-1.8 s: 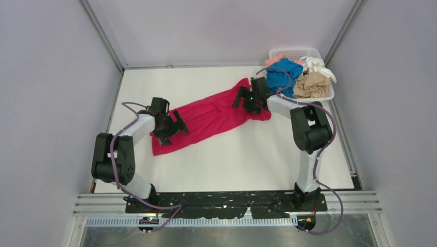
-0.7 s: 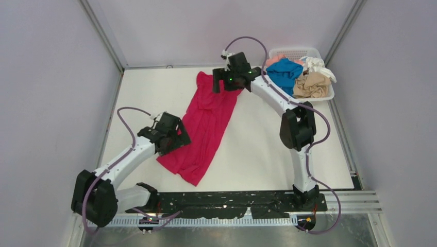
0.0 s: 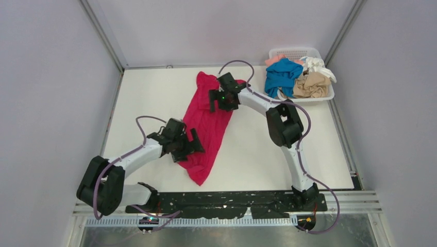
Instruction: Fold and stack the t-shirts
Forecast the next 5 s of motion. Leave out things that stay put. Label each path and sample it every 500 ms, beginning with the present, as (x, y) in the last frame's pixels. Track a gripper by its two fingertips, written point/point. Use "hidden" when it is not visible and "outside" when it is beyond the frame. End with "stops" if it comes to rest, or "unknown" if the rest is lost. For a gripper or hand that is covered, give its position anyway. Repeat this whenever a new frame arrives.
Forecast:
red t-shirt: (208, 126) (211, 131) (212, 133) (212, 133) (212, 133) (212, 133) (212, 133) (212, 133) (211, 134) (211, 134) (212, 127)
robot's left gripper: (188, 160)/(204, 153) (185, 172)/(203, 166) (162, 167)/(180, 157) (161, 171)/(179, 162) (161, 171)/(180, 162) (168, 174)/(185, 167) (181, 171)/(189, 168) (185, 175)/(186, 175) (185, 179)/(186, 178) (184, 180)/(185, 180) (189, 158)/(190, 158)
robot's right gripper: (211, 112)/(227, 110) (211, 95)/(227, 92) (209, 141)/(224, 132) (209, 176)/(220, 165) (213, 183)/(219, 176) (213, 180)/(216, 177) (205, 186)/(211, 177) (211, 188)/(220, 171) (222, 201)/(228, 188) (223, 190)/(224, 188) (221, 163)/(222, 163)

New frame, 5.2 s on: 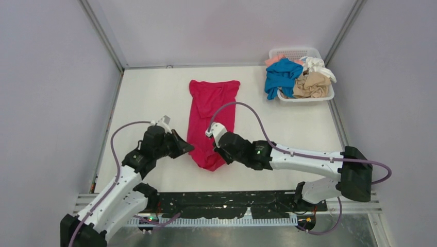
red t-shirt: (212, 123) (212, 116) stops
robot's left gripper: (192, 147)/(193, 147) (195, 117)/(195, 117) (194, 112)/(194, 112) (184, 116)/(199, 106) (163, 133)/(180, 122) (158, 142)/(175, 131) (155, 143)/(172, 132) (168, 141)/(183, 131) (184, 143)/(191, 138) (188, 137)/(188, 137) (186, 139)/(186, 139)
robot's right gripper: (220, 152)/(221, 151) (224, 122)/(224, 122) (224, 111)/(225, 111) (218, 114)/(232, 105) (200, 130)/(212, 120) (194, 131)/(206, 121) (205, 97)/(219, 90) (192, 134)/(203, 123) (197, 135)/(208, 126) (199, 124)/(213, 117) (208, 93)/(223, 90)

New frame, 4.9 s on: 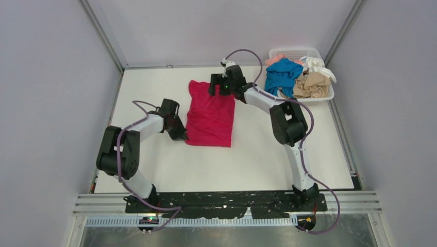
red t-shirt: (211, 115) (210, 115) (209, 116) (207, 122) (206, 133) stops
robot's left gripper: (187, 138)/(187, 138) (186, 140)/(186, 140) (185, 142)/(186, 142) (184, 146)/(184, 146) (175, 146)/(175, 145) (177, 131)/(177, 131) (183, 113)/(183, 113) (189, 108)/(190, 108) (180, 106)/(196, 98) (194, 108)/(209, 100) (193, 120)/(207, 111)
robot's right gripper: (207, 92)/(222, 90) (218, 117)/(232, 110) (219, 154)/(231, 146) (223, 154)/(224, 154) (222, 159)/(222, 158) (227, 144)/(228, 144) (229, 128)/(230, 128) (231, 119)/(232, 119) (228, 105)/(239, 108) (214, 110)/(224, 110) (221, 115)/(231, 120)

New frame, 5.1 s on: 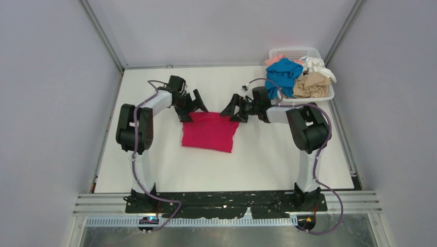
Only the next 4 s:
red t-shirt: (209, 132) (209, 132) (209, 132) (198, 122) (173, 106) (159, 100) stops
robot's left gripper: (193, 121)/(207, 111) (178, 113)/(194, 106) (182, 132)/(191, 128) (182, 119)/(182, 119) (151, 93)/(152, 93) (141, 97)/(141, 97) (140, 99)/(145, 95) (134, 84)/(147, 69) (172, 110)/(191, 103)
robot's right gripper: (221, 115)/(231, 120) (234, 102)/(247, 101) (255, 111)/(273, 109) (260, 112)/(279, 110) (264, 111)/(284, 109) (265, 110)/(285, 107) (265, 110)/(285, 108) (262, 111)/(282, 108) (265, 113)/(285, 113)

